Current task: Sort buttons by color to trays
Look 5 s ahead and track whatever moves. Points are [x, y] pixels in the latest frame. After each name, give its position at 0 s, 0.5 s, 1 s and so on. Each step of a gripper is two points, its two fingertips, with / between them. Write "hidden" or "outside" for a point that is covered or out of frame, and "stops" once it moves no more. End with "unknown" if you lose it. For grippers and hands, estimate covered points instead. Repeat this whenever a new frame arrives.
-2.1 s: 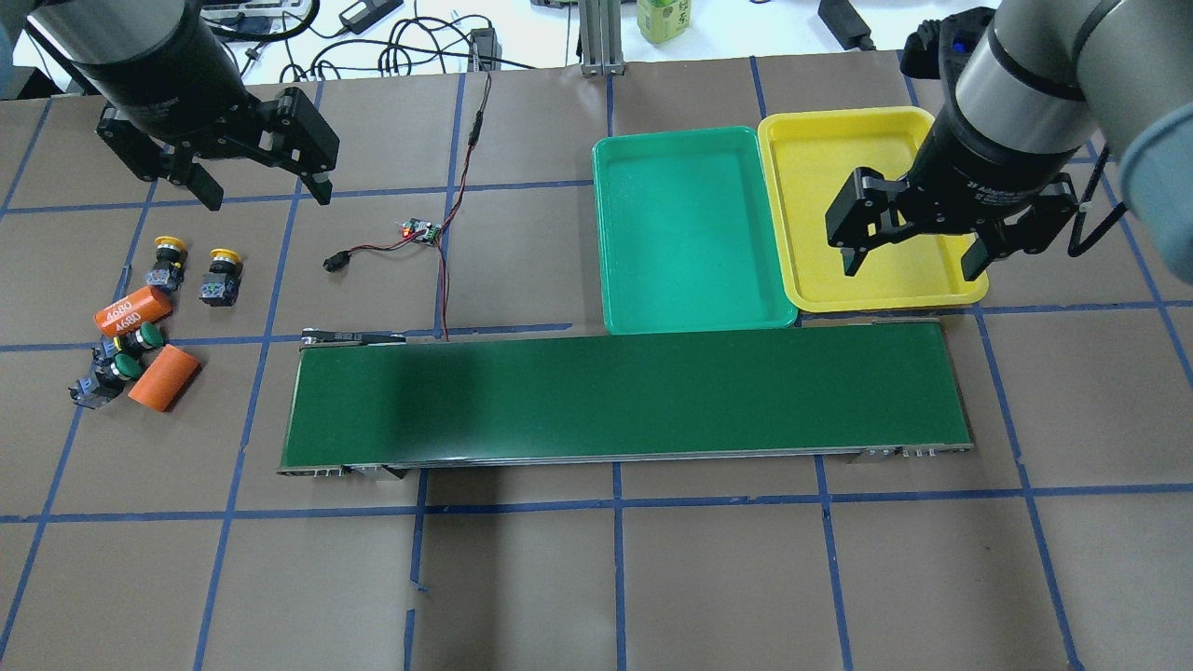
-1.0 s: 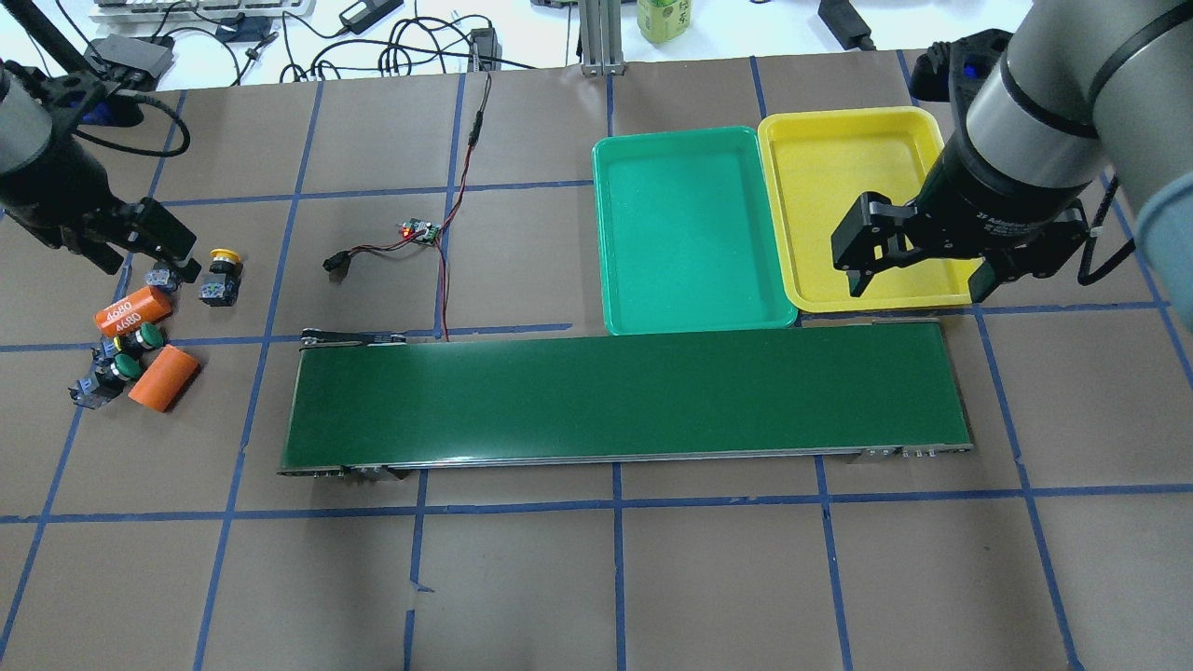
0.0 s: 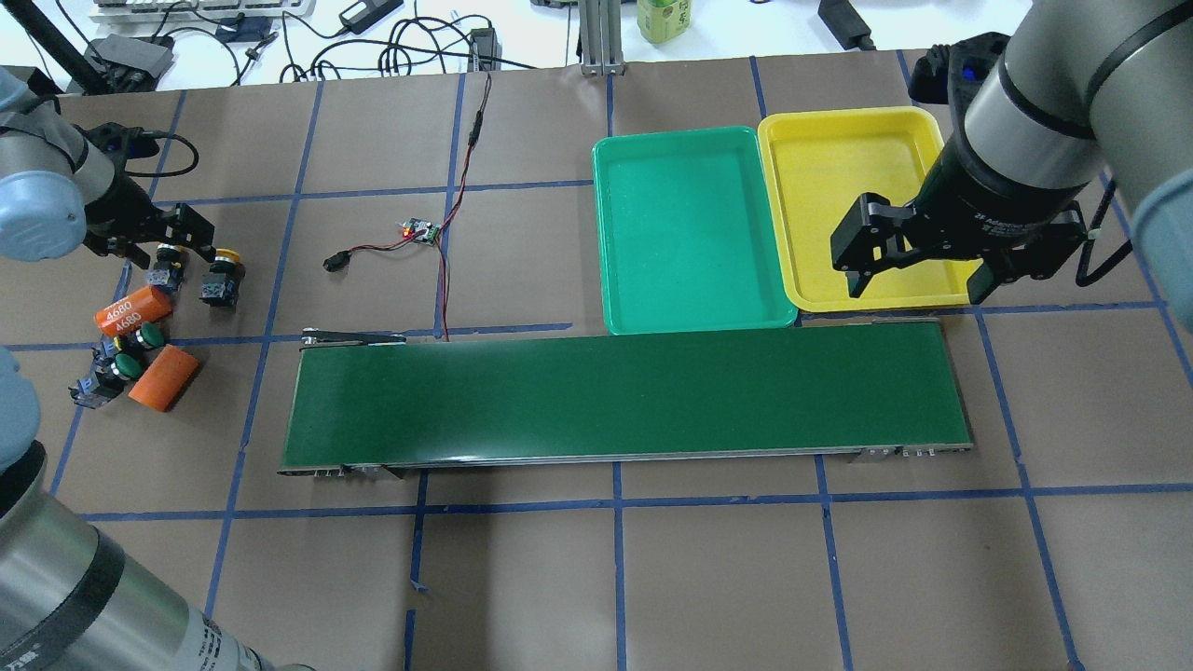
yellow-capped push button: [220, 278] [221, 278] [227, 276] [247, 279] [317, 345] [365, 381] [383, 386] [395, 385] [412, 385] [428, 384] [443, 384]
yellow-capped push button: [166, 263] [166, 263] [166, 263] [166, 263] hidden hidden hidden [166, 263] [166, 263] [170, 261] [193, 249]
robot's left gripper: [172, 270]/[231, 260] [204, 282]/[249, 274] [215, 282]/[240, 279] [239, 283]/[267, 279] [323, 364]/[354, 360] [353, 391]/[387, 386] [290, 351]/[360, 338] [188, 273]/[255, 260] [133, 226]/[192, 221] [147, 256]/[200, 253] [155, 280]/[188, 277]

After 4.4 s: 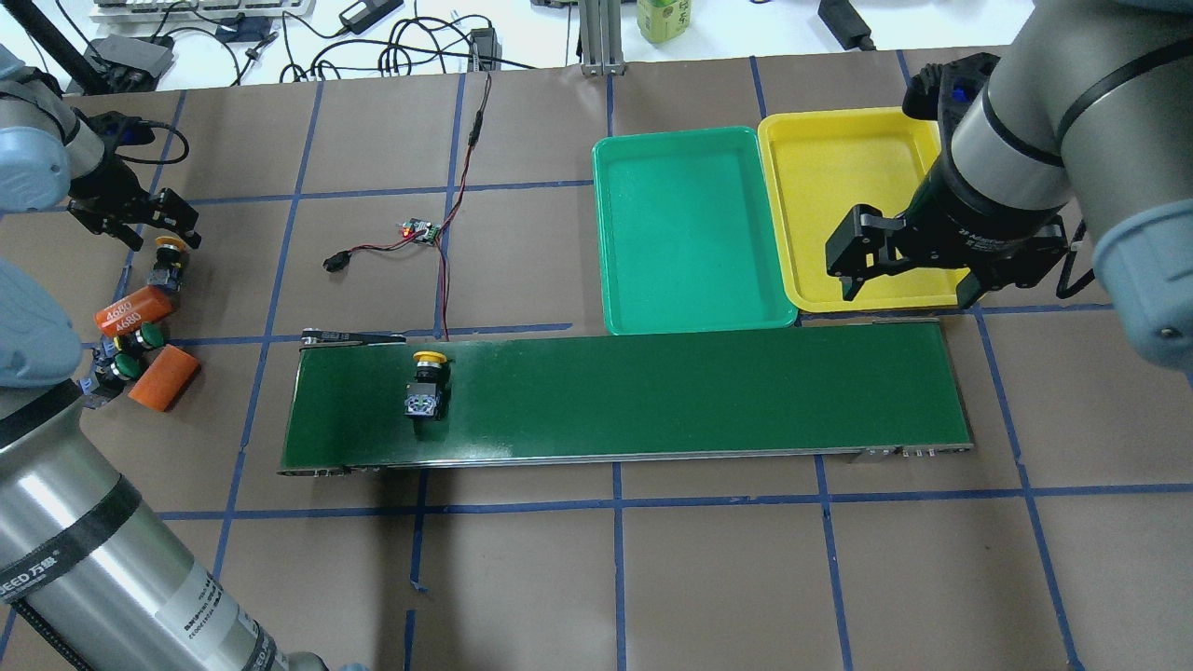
yellow-capped push button: [425, 384] [440, 384] [455, 384] [470, 384] [484, 382] [497, 382] [512, 382] [527, 381] [541, 380] [554, 380] [568, 380]
yellow-capped push button: [166, 263] [188, 252] [211, 240] [243, 243] [322, 312] [373, 354] [388, 363] [402, 364] [416, 363] [431, 363] [443, 362]
robot's left gripper: [142, 247]/[195, 245] [150, 278]/[192, 274] [166, 266]/[191, 263] [238, 257]/[266, 254] [326, 331]/[358, 327] [370, 374]/[401, 372] [346, 377]/[414, 372] [248, 307]/[319, 298] [110, 264]/[174, 266] [115, 282]/[164, 297] [132, 293]/[175, 312]
robot's right gripper: [850, 291]/[955, 299] [850, 292]/[955, 300] [853, 291]/[958, 298] [854, 293]/[959, 300] [854, 294]/[960, 300] [853, 294]/[958, 301] [849, 290]/[953, 298] [848, 289]/[952, 297] [859, 278]/[963, 286] [875, 272]/[980, 283] [883, 257]/[984, 265]

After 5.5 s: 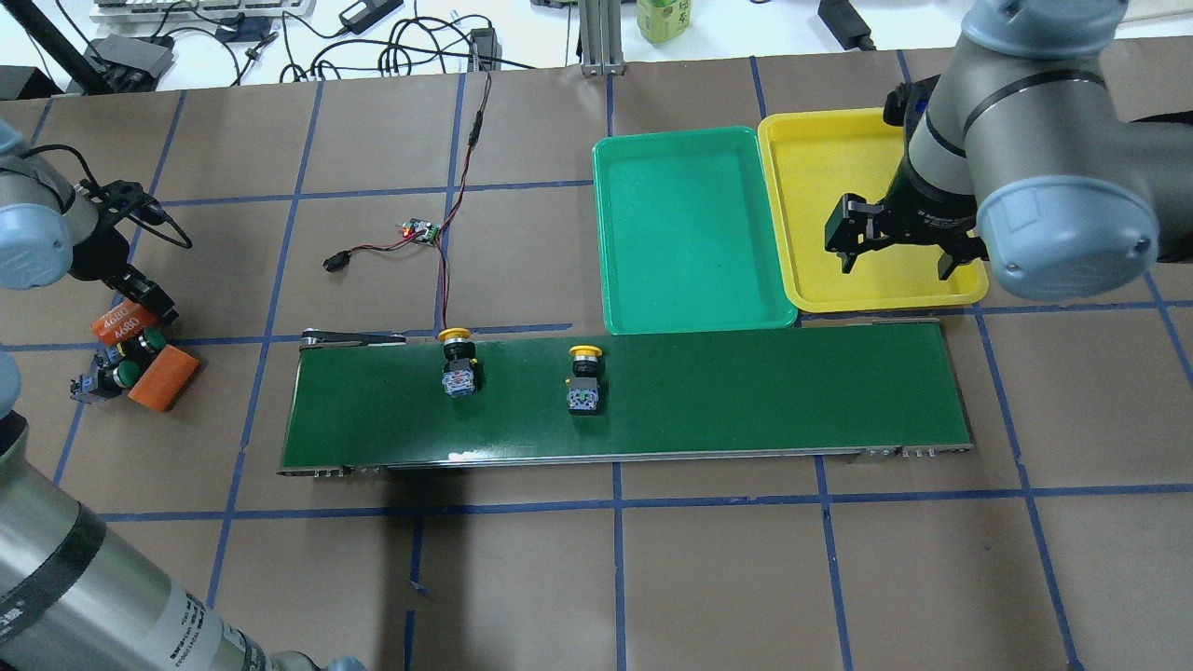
yellow-capped push button: [583, 378] [598, 378] [608, 378] [626, 377] [641, 376] [652, 376] [666, 376] [685, 371] [698, 352] [711, 333] [750, 305]
yellow-capped push button: [459, 362] [471, 362] [481, 362] [499, 360] [513, 360] [524, 359] [537, 358] [554, 358] [569, 357] [583, 356] [597, 356]
orange cylinder marked 4680: [129, 321] [140, 286] [216, 306] [326, 370] [377, 397] [390, 403] [405, 406] [422, 404] [436, 404] [450, 403] [463, 402]
robot's left gripper: [150, 307]/[173, 320] [172, 269]/[193, 289] [289, 316]/[306, 345] [368, 355]/[382, 390] [382, 364]/[403, 406] [331, 313]/[367, 367] [146, 299]/[193, 330] [102, 303]/[138, 335] [121, 314]/[149, 349] [126, 324]/[153, 360] [129, 329]/[151, 361]
robot's right gripper: [852, 265]/[940, 272] [801, 260]/[878, 269] [751, 243]/[826, 253] [704, 267]/[780, 272] [688, 275]/[763, 286] [681, 294]/[755, 307] [665, 316]/[738, 327] [657, 339]/[729, 350] [678, 357]/[737, 365] [696, 352]/[721, 355] [734, 270]/[760, 274]

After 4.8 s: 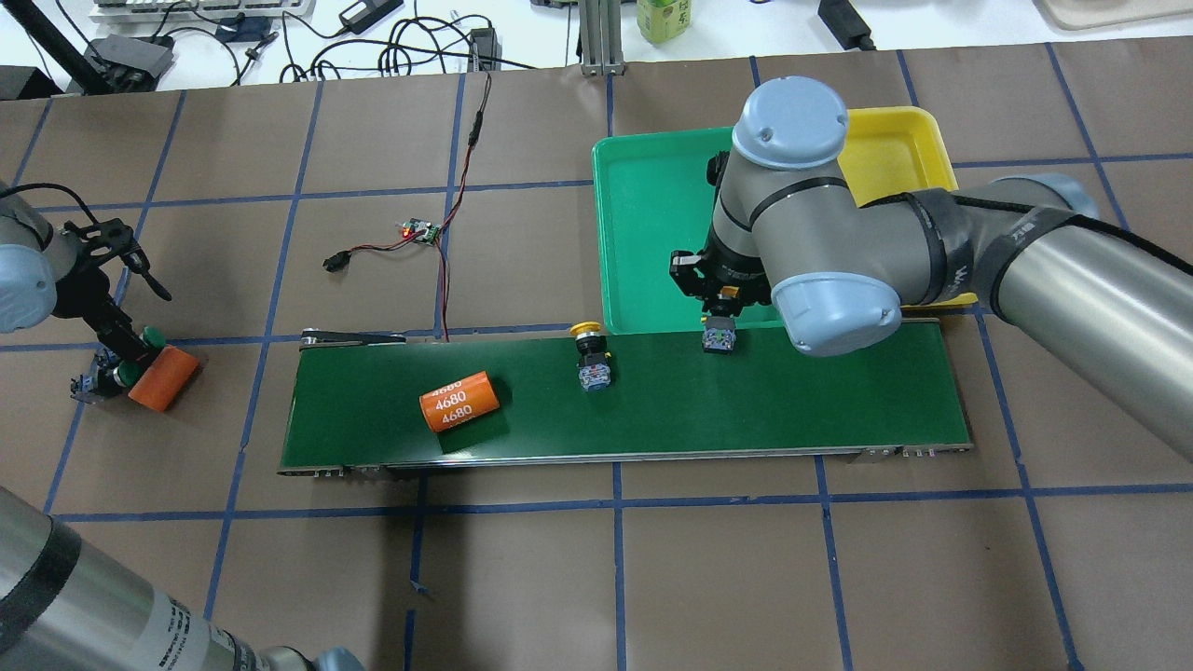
yellow-capped push button: [719, 321] [808, 275] [896, 229] [923, 226] [911, 226] [904, 226] [904, 226] [904, 226] hidden hidden hidden
yellow-capped push button: [593, 356] [605, 355] [617, 354] [634, 354] [650, 354] [664, 354] [678, 353] [692, 352] [705, 351] [719, 350] [734, 350]
orange cylinder marked 4680: [459, 403] [472, 402] [485, 401] [504, 399] [518, 398] [532, 396] [545, 391] [558, 388] [572, 388] [586, 388] [601, 388]
green-capped push button: [131, 347] [119, 331] [110, 315] [265, 351] [347, 375] [397, 387] [413, 387] [428, 387] [442, 386] [456, 386] [470, 385]
robot's left gripper: [127, 327]/[152, 363] [126, 329]/[136, 344] [137, 306]/[152, 316] [273, 348]/[295, 351] [367, 384]/[392, 382] [376, 370]/[407, 366] [306, 326]/[376, 322] [158, 326]/[221, 336] [107, 355]/[154, 376] [138, 368]/[178, 392] [155, 369]/[190, 394]
robot's right gripper: [709, 308]/[735, 311] [804, 227]/[830, 230] [900, 215]/[926, 214] [911, 208]/[936, 207] [899, 199]/[945, 196] [875, 200]/[945, 198] [877, 204]/[953, 203] [849, 225]/[935, 221] [771, 275]/[854, 274] [714, 305]/[790, 305] [702, 333]/[774, 333]

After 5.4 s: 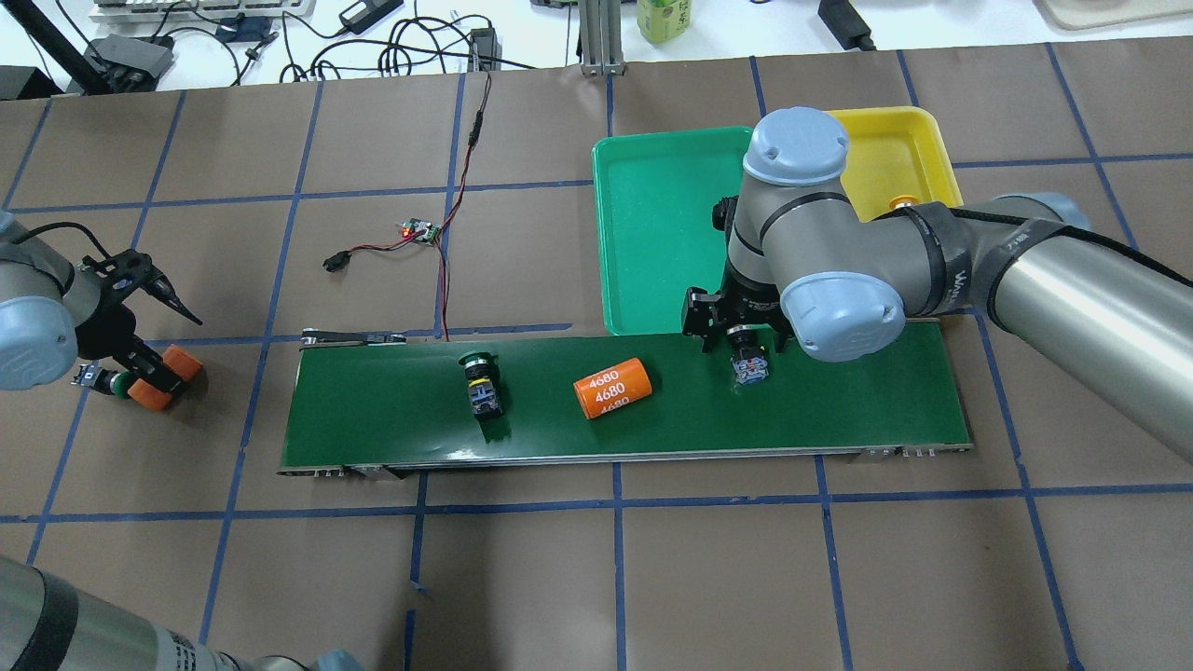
yellow-capped push button: [746, 350] [748, 335] [808, 258] [863, 214] [883, 216] [884, 219] [878, 224] stops
orange cylinder marked 4680: [613, 388] [627, 386] [640, 385] [653, 384] [662, 384] [674, 384] [691, 383] [708, 382] [723, 381] [738, 380] [753, 380]
green-capped push button: [481, 384] [496, 384] [508, 383] [521, 382] [531, 382] [543, 382] [560, 381] [576, 380] [590, 380] [604, 380] [618, 379]
plain orange cylinder: [164, 378] [212, 344] [303, 370] [375, 394] [395, 402] [405, 404] [422, 402] [437, 400] [451, 399] [466, 398] [480, 398]
green-capped push button: [106, 380] [108, 380] hidden hidden hidden hidden hidden [108, 380] [110, 379] [151, 366] [233, 341]
robot's left gripper: [167, 371]/[187, 388] [211, 335]/[228, 359] [314, 362]/[325, 395] [376, 384]/[386, 418] [331, 322]/[355, 384] [166, 290]/[200, 332] [91, 327]/[105, 375] [80, 352]/[81, 404] [111, 361]/[112, 414] [108, 364]/[109, 384] [176, 321]/[178, 342]
robot's right gripper: [711, 347]/[777, 348] [732, 341]/[765, 342] [787, 248]/[820, 251] [852, 209]/[883, 211] [876, 211]/[906, 213] [862, 207]/[927, 210] [862, 193]/[935, 197] [900, 185]/[995, 192] [881, 221]/[983, 228] [868, 247]/[966, 255] [865, 251]/[963, 259]

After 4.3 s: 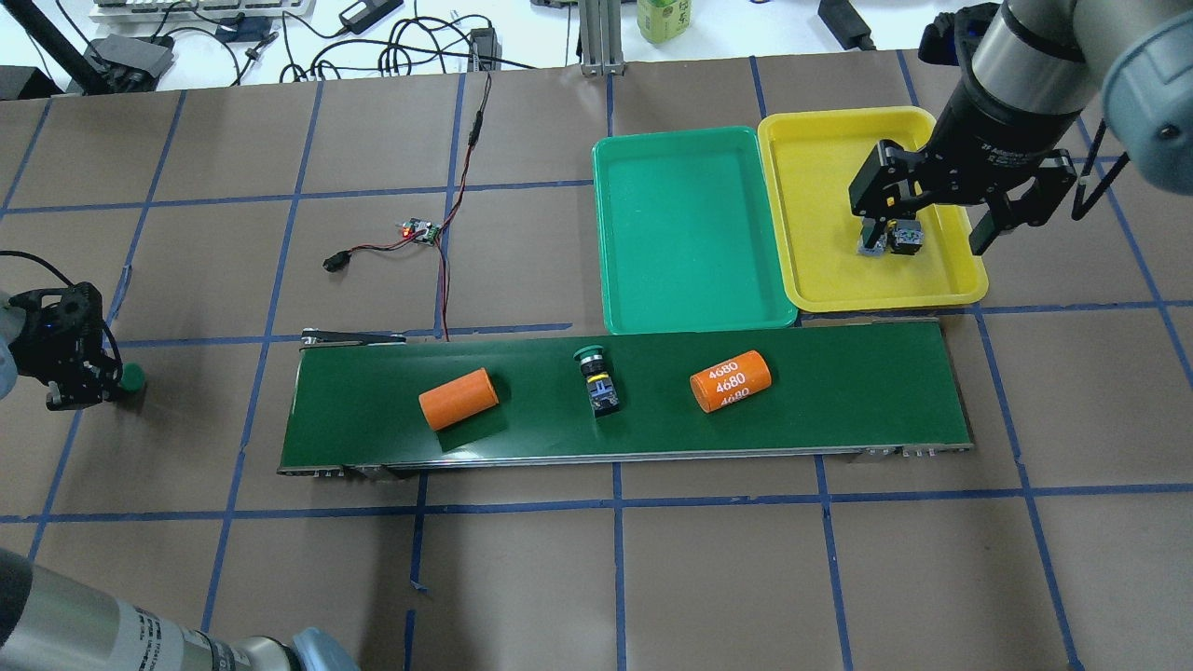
orange cylinder marked 4680: [731, 380] [745, 380] [760, 380] [774, 380] [790, 379] [805, 378] [820, 377] [830, 376] [845, 376] [866, 376] [888, 375]
green-capped push button: [596, 380] [611, 379] [626, 379] [640, 378] [656, 377] [670, 376] [684, 375] [695, 375] [712, 375] [732, 374] [748, 373]
plain orange cylinder: [459, 399] [473, 398] [488, 397] [502, 397] [516, 397] [531, 396] [546, 394] [556, 393] [572, 392] [592, 391] [609, 391]
green-capped push button: [112, 378] [194, 353] [276, 328] [365, 354] [383, 387] [398, 395] [415, 394] [426, 393] [441, 392] [460, 391] [476, 391]
robot's left gripper: [117, 367]/[119, 402] [126, 341]/[127, 362] [252, 312]/[257, 333] [371, 357]/[386, 372] [377, 387]/[400, 392] [342, 373]/[408, 377] [268, 264]/[352, 266] [226, 236]/[319, 242] [222, 235]/[317, 237] [222, 226]/[318, 226] [222, 220]/[318, 221]
robot's right gripper: [871, 241]/[970, 247] [867, 249]/[965, 256] [852, 263]/[949, 268] [835, 273]/[932, 276] [830, 277]/[926, 282] [810, 294]/[905, 298] [783, 312]/[873, 315] [742, 336]/[827, 333] [721, 359]/[801, 354] [710, 366]/[786, 361] [710, 377]/[779, 371]

